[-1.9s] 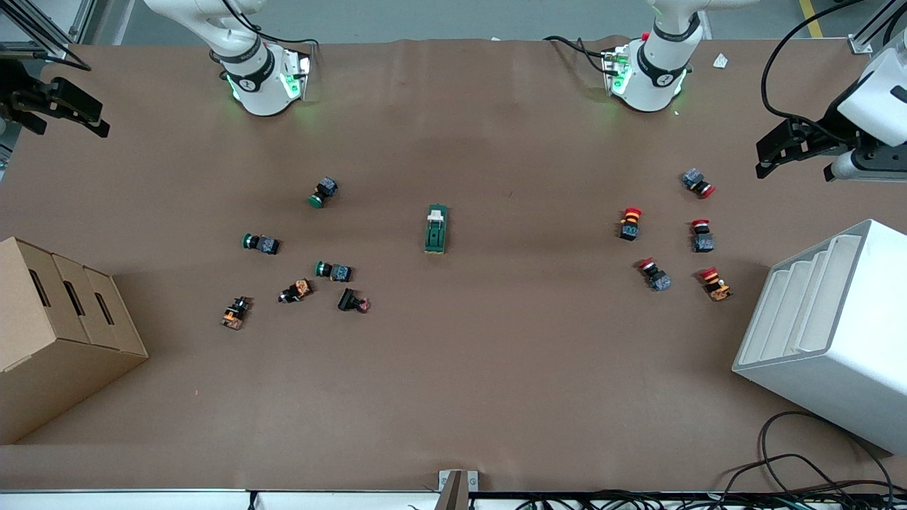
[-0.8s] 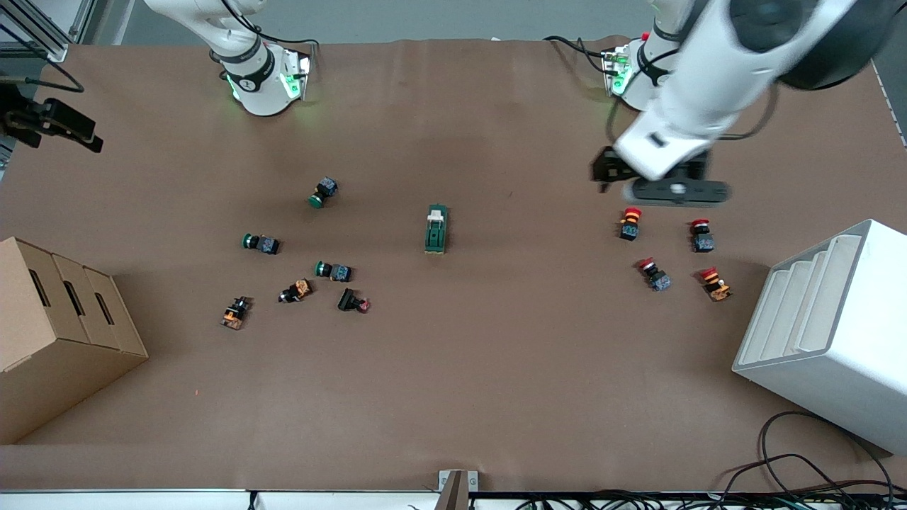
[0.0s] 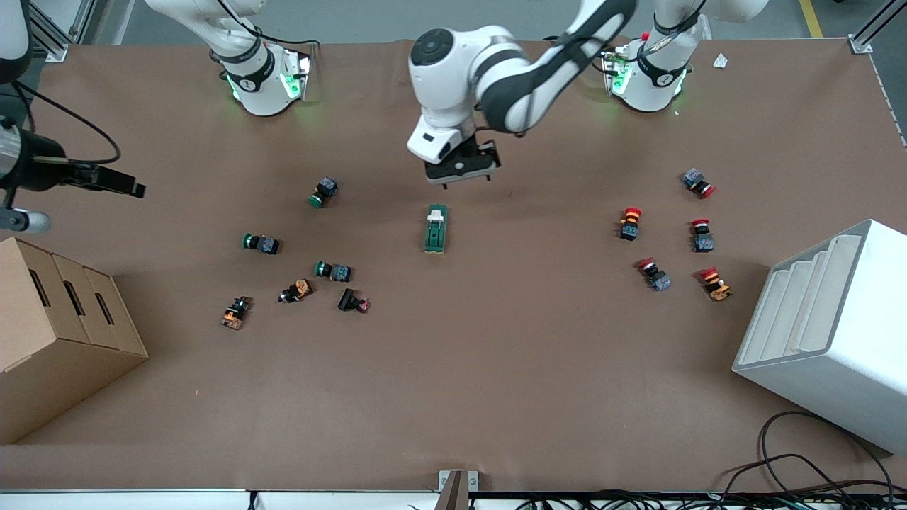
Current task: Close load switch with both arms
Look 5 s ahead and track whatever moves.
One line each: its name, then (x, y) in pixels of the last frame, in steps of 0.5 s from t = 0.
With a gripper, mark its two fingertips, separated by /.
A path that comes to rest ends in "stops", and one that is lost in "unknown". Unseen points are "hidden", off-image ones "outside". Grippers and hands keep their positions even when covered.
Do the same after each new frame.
white load switch lever: (435, 215) (435, 215) (435, 215) (435, 215) (435, 215) (435, 216) (435, 217) (435, 221) (434, 229) (434, 238) hidden
robot's left gripper: (446, 186)/(485, 178) (425, 195)/(459, 188) (419, 194)/(452, 193) stops
robot's right gripper: (96, 185)/(142, 192) (207, 201)/(243, 213) (309, 211)/(340, 232) (361, 223)/(388, 248) (404, 215)/(430, 238) (424, 212)/(448, 234) (432, 213)/(455, 235) (433, 213)/(455, 236) (432, 215)/(455, 238) (433, 227)/(455, 250) (436, 236)/(458, 260)

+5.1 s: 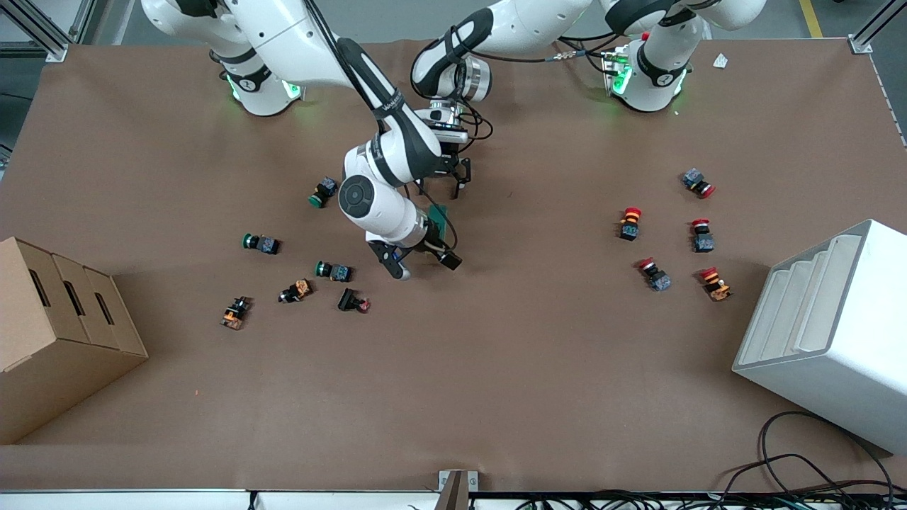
robot's left gripper: (422, 195)/(455, 199) (422, 195)/(455, 199) (422, 195)/(455, 199) (425, 196)/(457, 198) (428, 189)/(463, 184) (444, 203)/(487, 189) (553, 252)/(602, 232) (702, 220)/(765, 214) (730, 177)/(792, 177) (750, 161)/(814, 162) (765, 164)/(828, 164)
robot's right gripper: (436, 237)/(458, 261) (435, 238)/(455, 264) (429, 248)/(448, 277) (383, 261)/(407, 290) (253, 271)/(291, 286) (118, 246)/(167, 250) (44, 226)/(99, 229) (36, 226)/(93, 229) (39, 215)/(96, 217) (43, 191)/(99, 193) (51, 171)/(108, 172)

